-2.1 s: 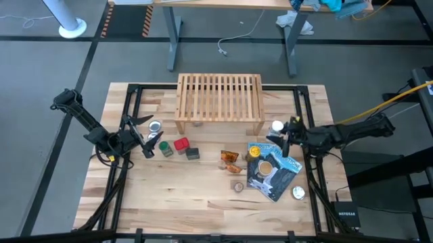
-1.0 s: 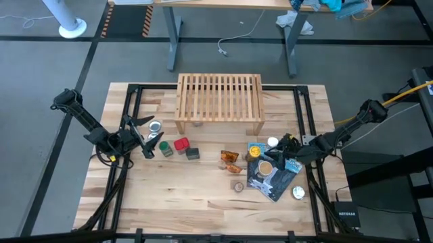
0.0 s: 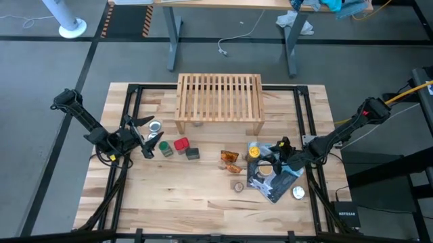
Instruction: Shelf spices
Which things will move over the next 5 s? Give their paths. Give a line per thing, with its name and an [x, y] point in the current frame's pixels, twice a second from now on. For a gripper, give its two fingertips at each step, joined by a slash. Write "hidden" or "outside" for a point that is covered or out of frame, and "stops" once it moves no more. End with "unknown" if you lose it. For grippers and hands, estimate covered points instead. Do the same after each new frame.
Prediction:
robot's left gripper: [155, 118]/[163, 132] [155, 117]/[163, 132] [155, 118]/[163, 132] [154, 117]/[164, 132] [154, 117]/[164, 132] [155, 124]/[162, 140] [163, 142]/[165, 158] [167, 151]/[166, 166] [170, 147]/[171, 159] stops
robot's right gripper: [263, 158]/[266, 150] [263, 157]/[266, 149] [260, 156]/[263, 148] [260, 150]/[264, 142] [265, 144]/[269, 134] [267, 160]/[268, 151] [262, 170]/[263, 161] [258, 166]/[259, 156] [249, 168]/[251, 159] [240, 168]/[243, 158] [237, 170]/[240, 159]

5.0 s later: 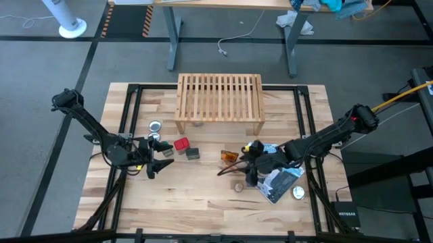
orange spice packet: [233, 168] [233, 168] [233, 168] [233, 168] [229, 165] [216, 148] [200, 110] [195, 94] [192, 91] stops
robot's right gripper: [237, 170]/[240, 159] [238, 171]/[241, 160] [238, 171]/[241, 161] [239, 167]/[240, 164] [233, 167]/[233, 167] [223, 146]/[223, 146] [213, 97]/[213, 97] [202, 83]/[202, 83] [201, 80]/[201, 80] [200, 84]/[200, 84] [197, 82]/[197, 82]

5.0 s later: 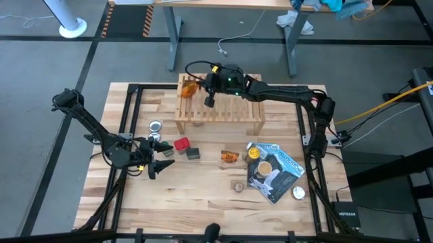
orange spice packet: [189, 89] [191, 84] [194, 83] [195, 84] stops
robot's right gripper: [197, 82]/[197, 82] [199, 78]/[199, 78] [201, 77]/[201, 77] [202, 79]/[202, 79] [201, 80]/[202, 77] [199, 76]/[200, 74] [203, 72]/[204, 69] [209, 71]/[210, 68] [230, 120]/[230, 117] [231, 145]/[232, 142] [234, 163]/[234, 160]

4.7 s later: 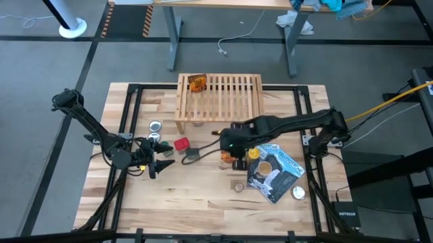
robot's right gripper: [230, 154]/[230, 151] [233, 162]/[233, 159] [238, 151]/[238, 148] [237, 155]/[237, 152] [233, 152]/[233, 149] [233, 155]/[233, 152] [232, 153]/[232, 150] [232, 153]/[232, 150] [232, 152]/[232, 149] [230, 152]/[230, 149] [228, 154]/[228, 151]

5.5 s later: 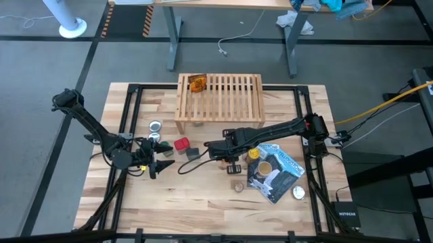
orange spice packet: [228, 156] [228, 156] hidden hidden [206, 99] hidden [207, 94] hidden hidden hidden hidden
robot's right gripper: [228, 155]/[228, 152] [229, 154]/[229, 153] [221, 140]/[221, 140] [213, 105]/[213, 105] [210, 93]/[210, 93] [208, 91]/[208, 91] [209, 86]/[209, 86] stops

